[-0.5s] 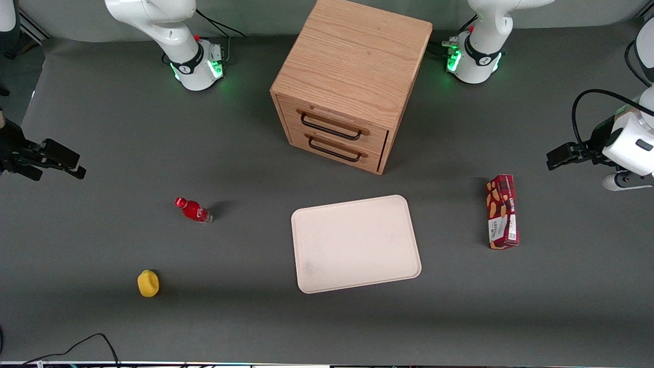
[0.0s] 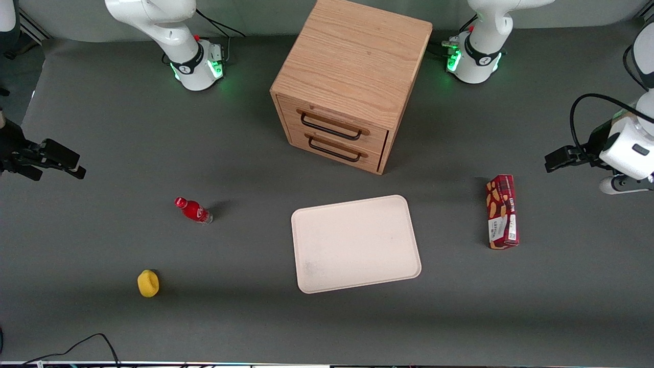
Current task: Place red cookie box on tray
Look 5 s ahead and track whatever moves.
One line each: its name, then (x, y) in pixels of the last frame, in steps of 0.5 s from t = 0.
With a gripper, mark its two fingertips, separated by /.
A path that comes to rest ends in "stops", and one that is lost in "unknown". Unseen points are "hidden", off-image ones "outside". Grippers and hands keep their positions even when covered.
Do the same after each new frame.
red cookie box: (502, 212) (502, 212) (502, 212) (503, 213) (476, 224) (414, 233) (399, 232) stops
gripper: (548, 169)/(588, 164) (513, 207)/(547, 204) (500, 221)/(528, 222) (504, 217)/(512, 218) (483, 230)/(485, 230) (418, 243)/(420, 243) (400, 236)/(402, 236) (394, 243)/(412, 239) (456, 229)/(491, 219) (522, 198)/(560, 188) (559, 158)/(603, 152)

